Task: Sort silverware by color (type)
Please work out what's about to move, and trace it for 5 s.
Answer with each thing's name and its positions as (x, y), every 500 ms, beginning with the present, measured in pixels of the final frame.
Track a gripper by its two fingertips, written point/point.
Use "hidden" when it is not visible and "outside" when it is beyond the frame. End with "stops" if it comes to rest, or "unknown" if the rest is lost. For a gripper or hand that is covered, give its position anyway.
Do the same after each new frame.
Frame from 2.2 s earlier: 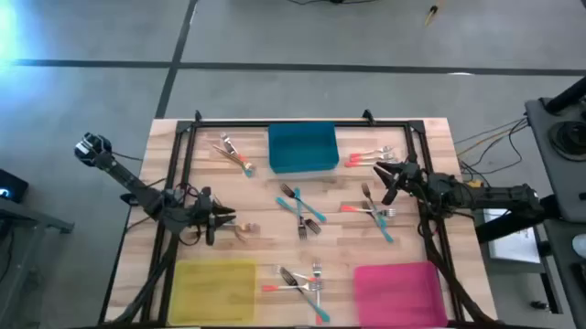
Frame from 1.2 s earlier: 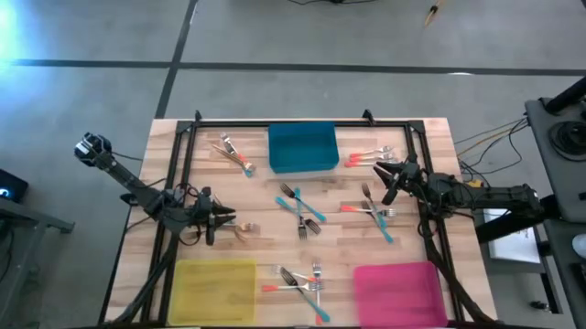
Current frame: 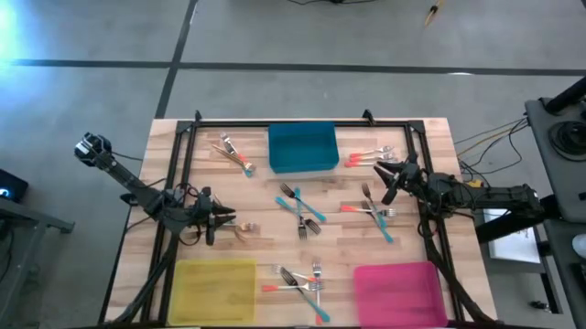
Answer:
robot's right gripper: (371, 168)/(374, 165) (372, 169)/(374, 165) (369, 171)/(371, 167) (373, 165)/(374, 162) (371, 159)/(372, 156) (377, 165)/(381, 164) (368, 170)/(371, 168) (374, 181)/(377, 176) (366, 173)/(370, 165) (370, 165)/(374, 159) (371, 167)/(375, 160)

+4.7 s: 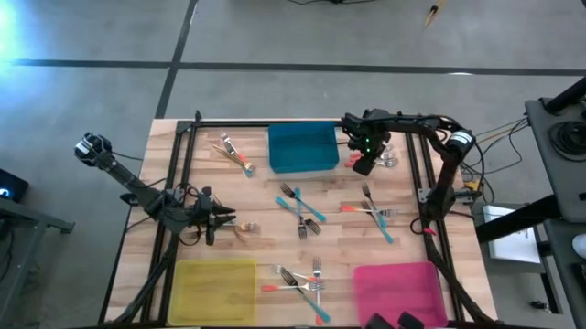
orange-handled silver fork: (370, 164) (370, 164) (370, 164) (371, 164) (371, 164) (371, 164) (369, 157) (368, 151) (338, 152) (307, 152) (298, 152)
robot's right gripper: (370, 165)/(374, 159) (373, 169)/(377, 163) (372, 167)/(374, 162) (372, 164)/(373, 161) (370, 165)/(373, 160) (372, 166)/(373, 162) (374, 165)/(374, 165) (370, 150)/(370, 150) (317, 122)/(317, 122) (305, 140)/(307, 137) (328, 139)/(332, 134)

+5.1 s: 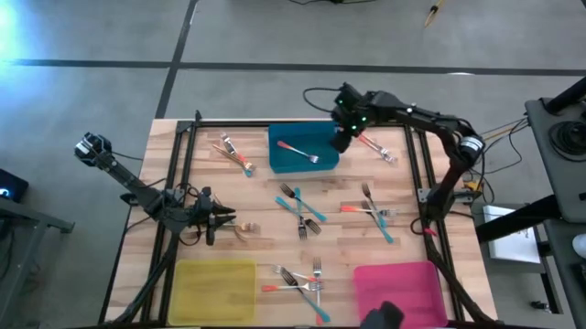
orange-handled silver fork: (377, 150) (377, 150) (377, 150) (377, 149) (376, 147) (350, 138) (306, 136) (298, 147) stops
robot's right gripper: (339, 140)/(343, 136) (361, 142)/(366, 138) (371, 149)/(375, 145) (373, 152)/(376, 149) (378, 151)/(378, 151) (345, 131)/(345, 131) (306, 140)/(306, 140) (310, 146)/(313, 143) (357, 190)/(357, 185) (369, 207)/(369, 204) (375, 211)/(375, 207)

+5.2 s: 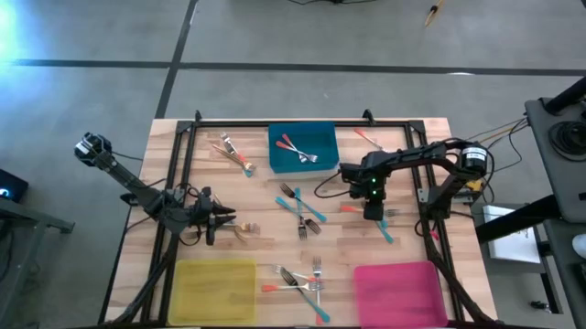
orange-handled silver fork: (368, 210) (368, 210) (368, 208) (369, 209) (369, 209) (369, 209) (370, 209) (372, 209) (373, 207) (373, 205) (343, 181)
robot's right gripper: (374, 212)/(375, 208) (372, 210)/(373, 206) (372, 210)/(372, 206) (366, 210)/(366, 207) (362, 210)/(362, 206) (364, 210)/(364, 208) (373, 208)/(373, 203) (375, 210)/(375, 205) (373, 209)/(373, 206) (374, 205)/(374, 204) (322, 175)/(322, 175)

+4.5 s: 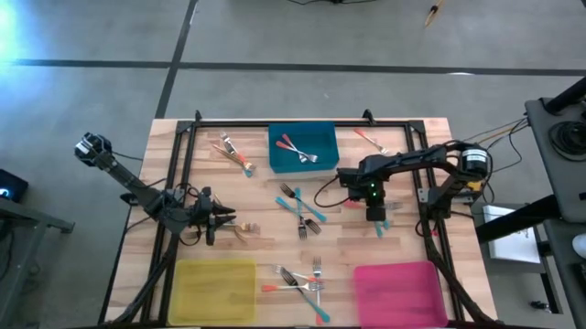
orange-handled silver fork: (373, 205) (343, 181) (313, 157) (299, 151) stops
robot's right gripper: (374, 205)/(374, 204) (322, 175)/(322, 175) (302, 146)/(302, 145) (315, 150)/(318, 145) (351, 179)/(354, 175) (369, 201)/(373, 198) (372, 206)/(379, 202) (375, 205)/(380, 200) (377, 206)/(380, 203) (379, 204)/(379, 204) (370, 192)/(370, 192)

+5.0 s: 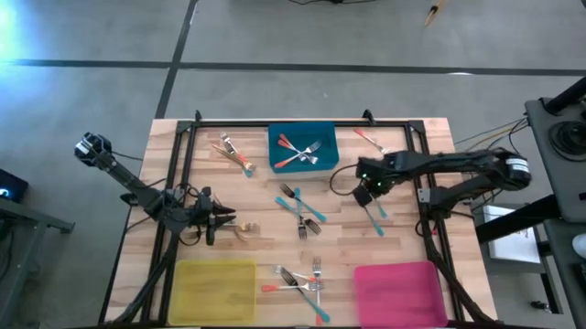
teal-handled dark fork: (375, 198) (380, 225) (386, 253) (392, 280) stops
teal-handled dark fork: (370, 215) (370, 215) (370, 215) (370, 215) (370, 215) (370, 215) (369, 215) (367, 217) (364, 218) (372, 238) (392, 281)
robot's right gripper: (370, 192)/(370, 192) (361, 220)/(361, 220) (391, 271)/(391, 271) (395, 280)/(394, 274) (387, 258)/(387, 253) (369, 222)/(372, 216) (367, 218)/(374, 211) (372, 220)/(375, 216) (370, 216)/(370, 216) (370, 247)/(370, 247) (395, 283)/(395, 282)

